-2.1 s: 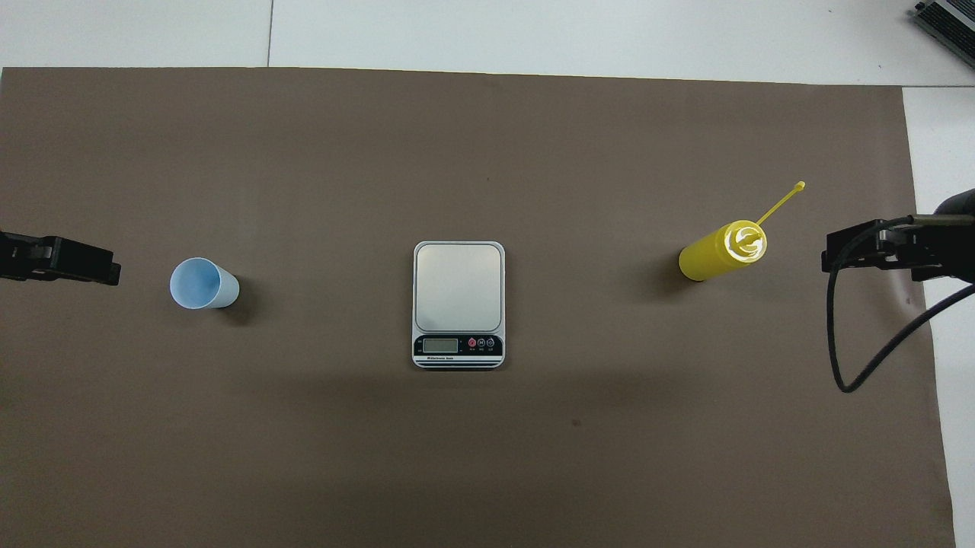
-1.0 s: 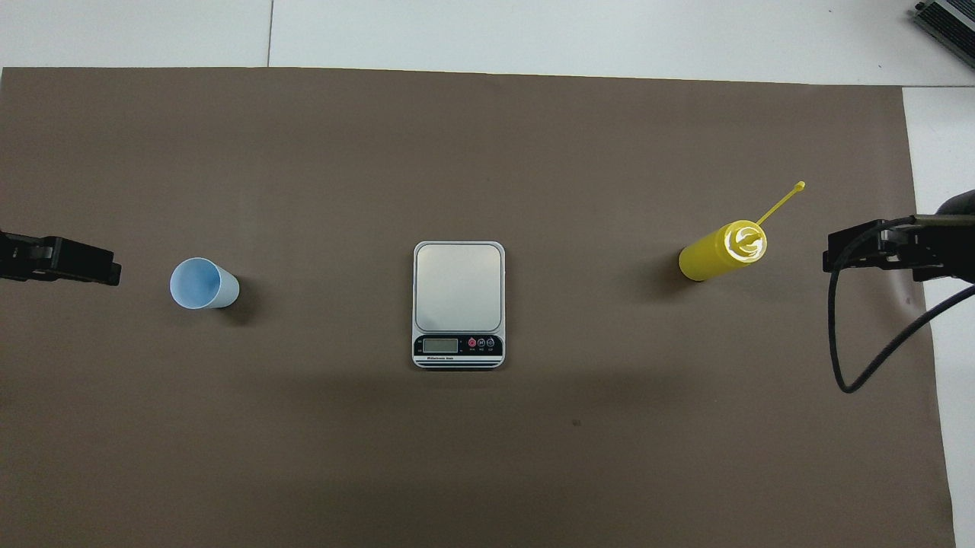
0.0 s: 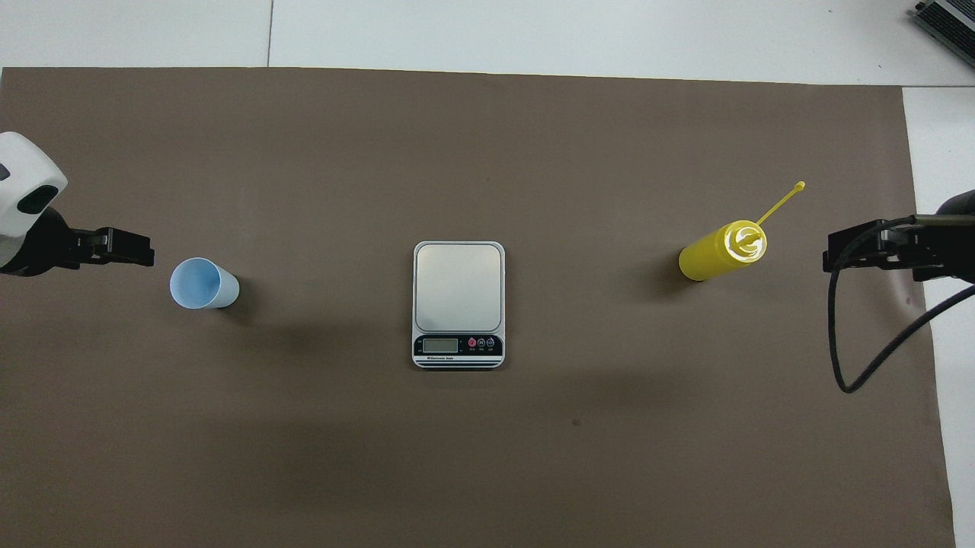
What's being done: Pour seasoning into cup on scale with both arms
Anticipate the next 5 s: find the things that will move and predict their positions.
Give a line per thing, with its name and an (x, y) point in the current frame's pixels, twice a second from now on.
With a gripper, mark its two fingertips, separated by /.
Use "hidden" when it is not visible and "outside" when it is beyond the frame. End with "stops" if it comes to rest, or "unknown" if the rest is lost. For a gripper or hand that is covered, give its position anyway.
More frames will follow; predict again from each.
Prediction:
light blue cup: (204, 285) (204, 285) (204, 285) (204, 285) (204, 285) (205, 282) (208, 263) (258, 232) (386, 258) (444, 281) (461, 293)
robot's left gripper: (142, 255)/(71, 259) (166, 260)/(104, 268) (184, 269)/(127, 282) (197, 277)/(143, 294) (202, 279)/(152, 294) (189, 286)/(180, 288) (177, 266)/(175, 266) (239, 237)/(237, 238) (367, 263)/(365, 264) (422, 281)/(420, 282) (439, 293)/(437, 293)

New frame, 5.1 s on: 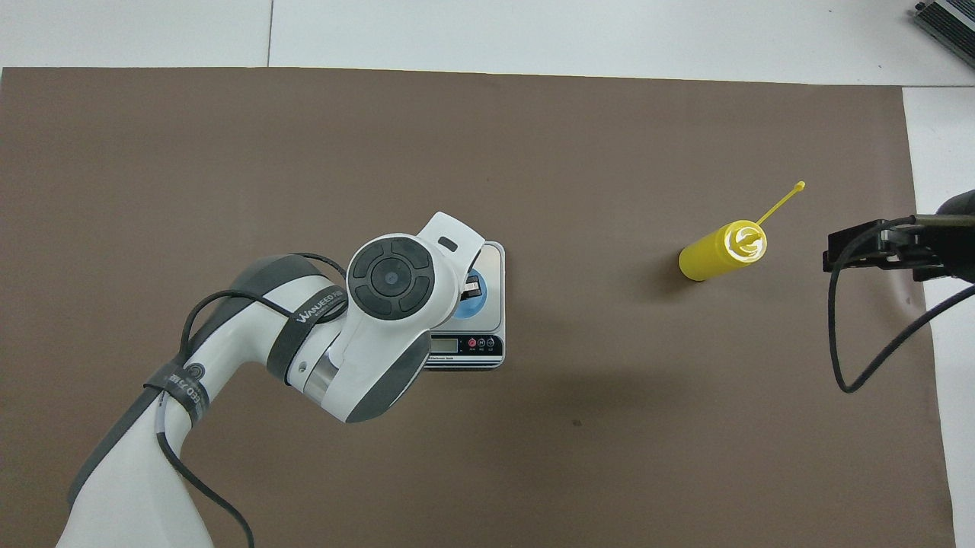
yellow squeeze bottle: (722, 250) (722, 250) (722, 250) (722, 250) (722, 250) (722, 250) (722, 250) (722, 250) (720, 248) (727, 224) (738, 215)
robot's left gripper: (439, 293)/(437, 294) (442, 295)/(440, 295) (452, 284)/(413, 294) (380, 233)/(319, 250) (290, 225)/(221, 236) (181, 249)/(103, 248) (145, 248)/(62, 242) (142, 246)/(63, 245) (117, 249)/(30, 247) stops
robot's right gripper: (916, 269)/(830, 261) (920, 267)/(834, 263) (908, 239)/(831, 259) (874, 239)/(824, 277) (825, 254)/(793, 301) (790, 252)/(766, 298) (755, 243)/(732, 286) (720, 231)/(698, 274) (710, 229)/(694, 259) (712, 211)/(699, 236) (723, 203)/(710, 230)

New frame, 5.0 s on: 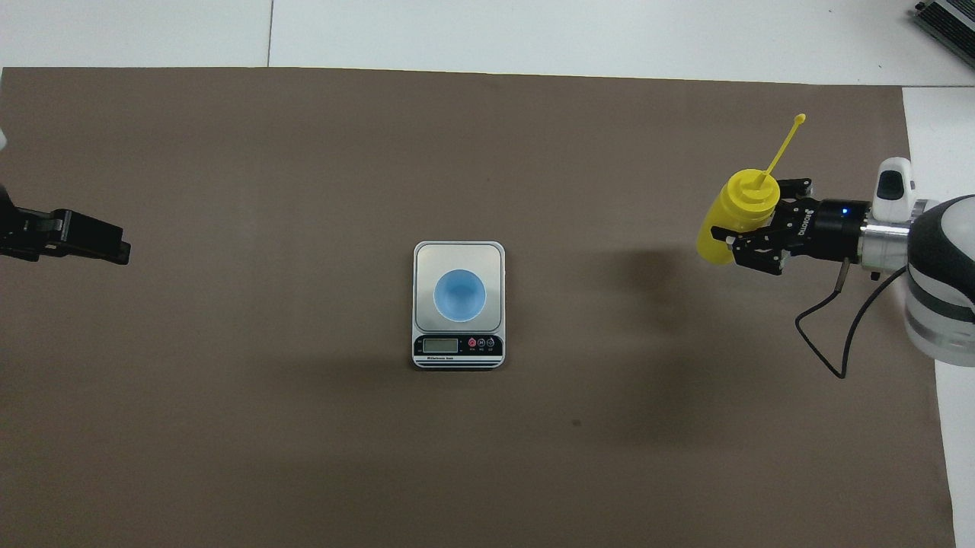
yellow squeeze bottle: (739, 215) (705, 220) (638, 229) (609, 241) (579, 247) (567, 246) (553, 253) (544, 254) (548, 251) (549, 250) (561, 248)
robot's right gripper: (723, 203)/(710, 230) (701, 213)/(687, 242) (646, 214)/(631, 249) (608, 221)/(604, 257) (575, 225)/(580, 259) (566, 223)/(575, 255) (540, 235)/(554, 263) (540, 228)/(556, 256) (543, 228)/(558, 256) (543, 228)/(559, 255) (558, 221)/(567, 253)

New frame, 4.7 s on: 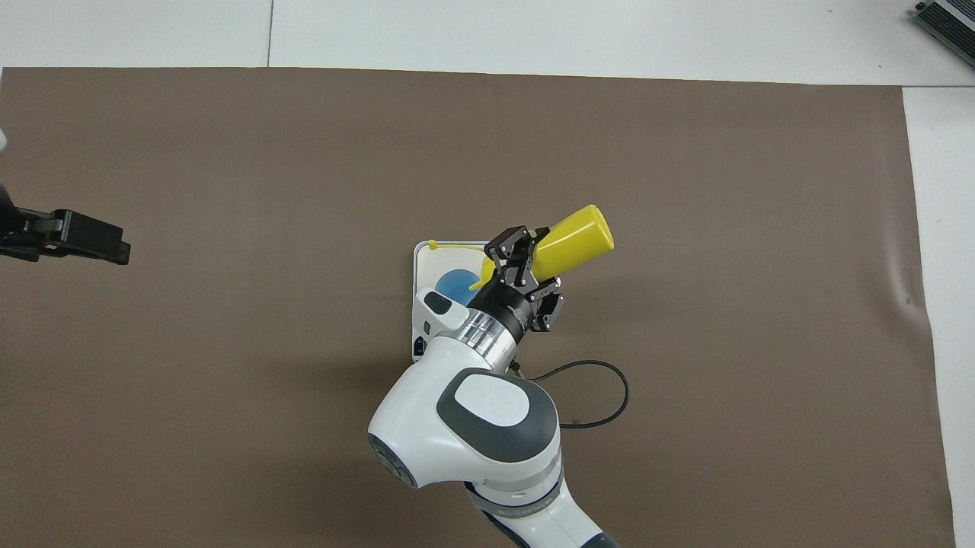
yellow squeeze bottle: (550, 250) (567, 246) (604, 244) (634, 227) (691, 205) (718, 202) (721, 214) (721, 227) (716, 234) stops
robot's right gripper: (544, 227)/(559, 255) (566, 222)/(571, 254) (605, 219)/(598, 255) (666, 201)/(656, 238) (706, 192)/(696, 227) (704, 185)/(694, 218) (701, 194)/(690, 225) (704, 212)/(694, 239) (711, 212)/(694, 257) (714, 213)/(697, 262) (743, 238)/(734, 291)

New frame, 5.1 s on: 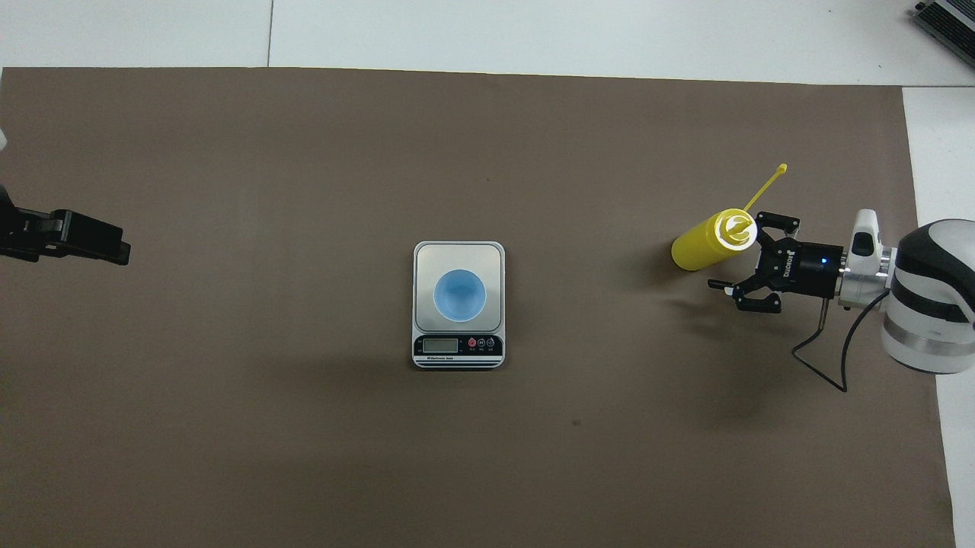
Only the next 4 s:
robot's right gripper: (749, 239)/(741, 293) (797, 223)/(793, 282) (840, 198)/(828, 260) (830, 202)/(798, 261) (847, 188)/(783, 230) (896, 187)/(815, 213) (919, 211)/(832, 225) (944, 233)/(857, 242) (917, 248)/(830, 250)

